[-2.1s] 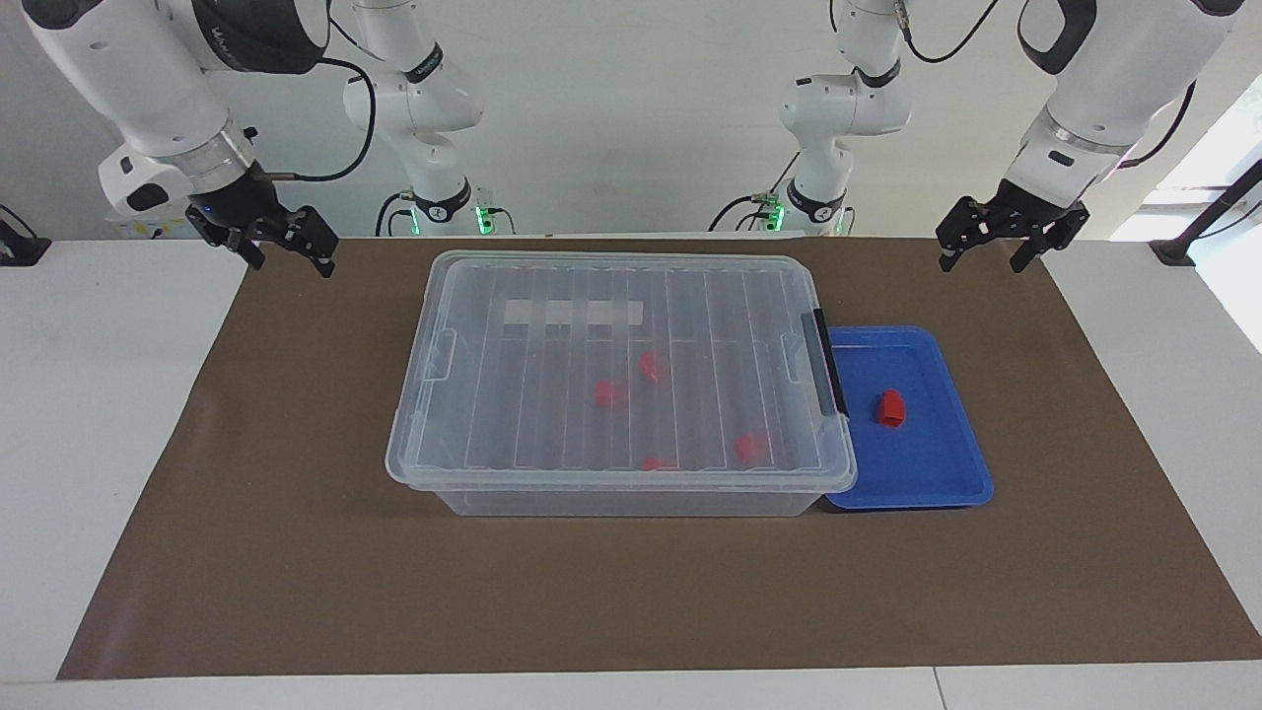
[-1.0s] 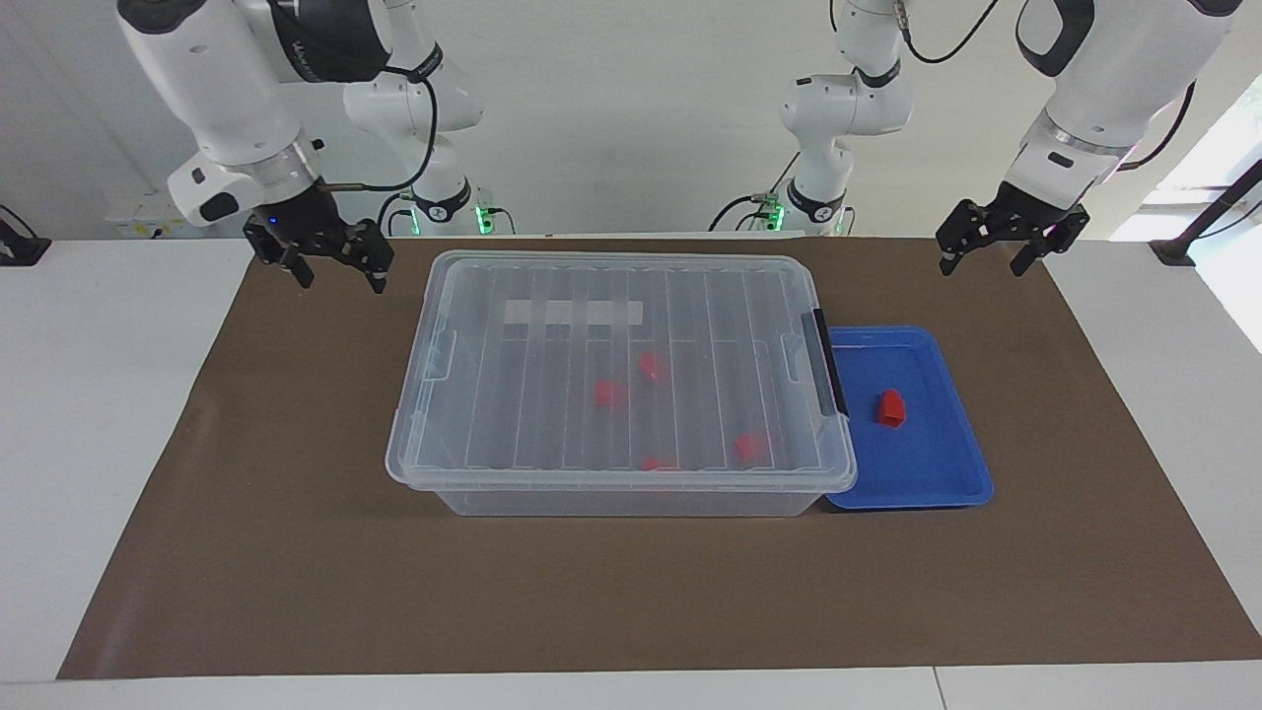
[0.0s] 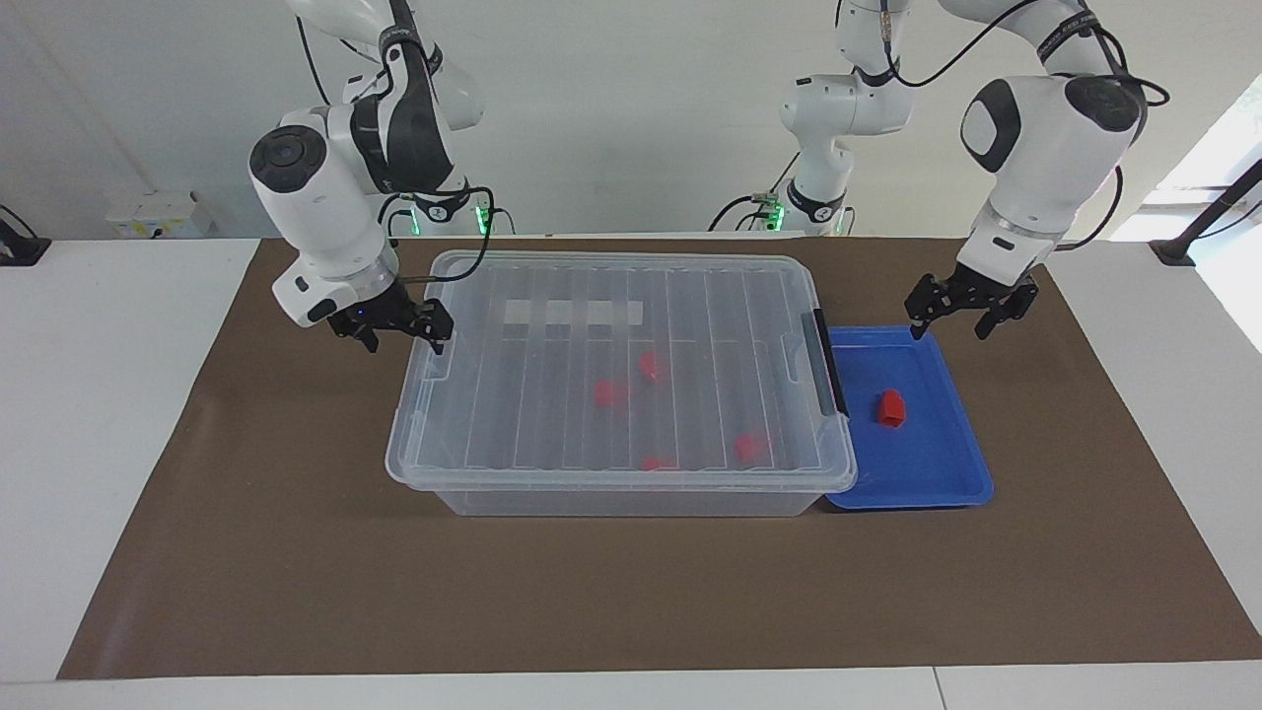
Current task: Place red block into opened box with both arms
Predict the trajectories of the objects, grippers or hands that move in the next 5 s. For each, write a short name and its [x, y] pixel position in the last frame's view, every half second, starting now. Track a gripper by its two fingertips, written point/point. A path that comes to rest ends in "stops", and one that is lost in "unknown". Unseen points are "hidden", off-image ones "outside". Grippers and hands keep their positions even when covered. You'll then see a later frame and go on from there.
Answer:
clear plastic box lid: [621, 367] [618, 367] [568, 367] [533, 365] [508, 364] [481, 362] [466, 361] [459, 360] stops
red block: [891, 408] [891, 408] [891, 408] [891, 410] [895, 411] [915, 373] [903, 341] [835, 348] [745, 369] [738, 371] [730, 378]
robot's left gripper: [923, 333]/[983, 332] [892, 385]/[946, 384] [877, 410]/[929, 411] [873, 410]/[917, 410] [884, 412]/[904, 412] [906, 373]/[927, 373] [881, 331]/[904, 332] [773, 335]/[795, 334] [734, 371]/[754, 369] [723, 375]/[741, 373] [719, 382]/[738, 380]
robot's right gripper: [377, 347]/[437, 349] [361, 349]/[423, 350] [311, 351]/[374, 349] [280, 352]/[343, 348] [248, 352]/[312, 346] [226, 350]/[291, 342] [215, 349]/[280, 338] [206, 347]/[271, 337] [202, 345]/[267, 335] [189, 338]/[257, 328] [152, 323]/[227, 313]

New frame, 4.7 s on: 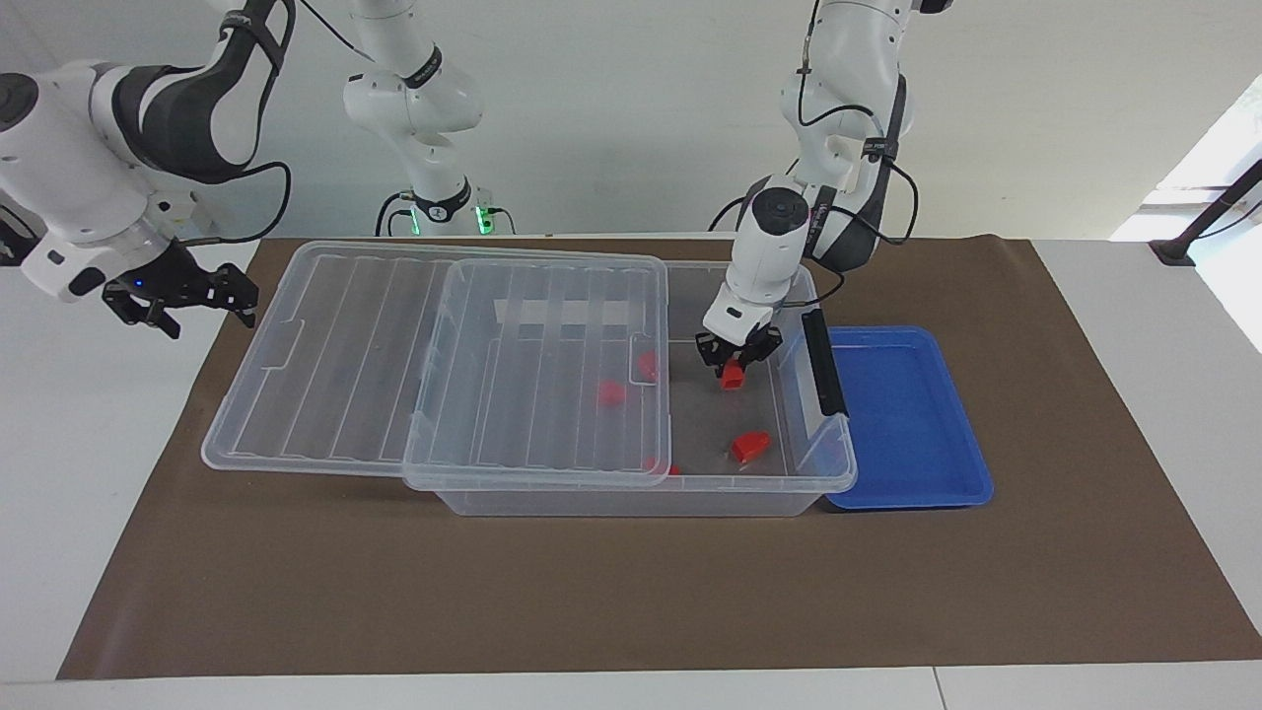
clear plastic box lid: [452, 359] [452, 359] [452, 359] [452, 359] [452, 359] [452, 359] [452, 359] [460, 361] [483, 363] [522, 364] [547, 365]
robot's left gripper: [720, 376]/[738, 374] [713, 383]/[744, 379] [708, 365]/[760, 358] [751, 327]/[807, 320] [871, 302]/[934, 298] [942, 272]/[1008, 269] stops
robot's right gripper: [177, 331]/[247, 321] [144, 322]/[218, 314] [124, 322]/[196, 317] [129, 323]/[200, 318] [135, 329]/[206, 324] [138, 336]/[180, 332] [214, 357]/[215, 357] [244, 364]/[245, 364] [271, 368]/[271, 368] [305, 372]/[305, 372] [342, 379]/[343, 379]

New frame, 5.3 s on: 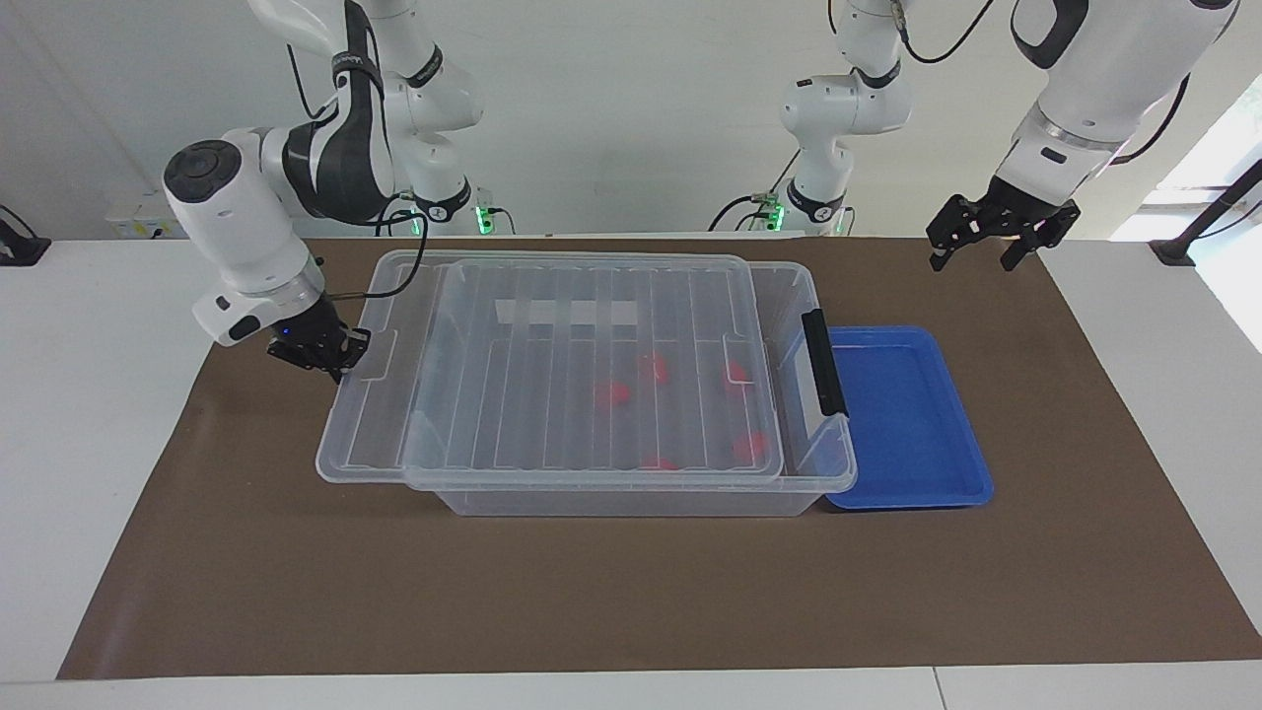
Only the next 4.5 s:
clear plastic box lid: [556, 365] [579, 365] [603, 365] [616, 365] [624, 366] stops
robot's right gripper: [353, 378]/[354, 378] [373, 376]/[374, 376] [391, 375]/[392, 376] [404, 375]/[405, 375] [386, 370]/[418, 370] [316, 345]/[376, 344] [280, 276]/[350, 276] [277, 256]/[347, 257] [267, 260]/[337, 262] [267, 260]/[337, 262]

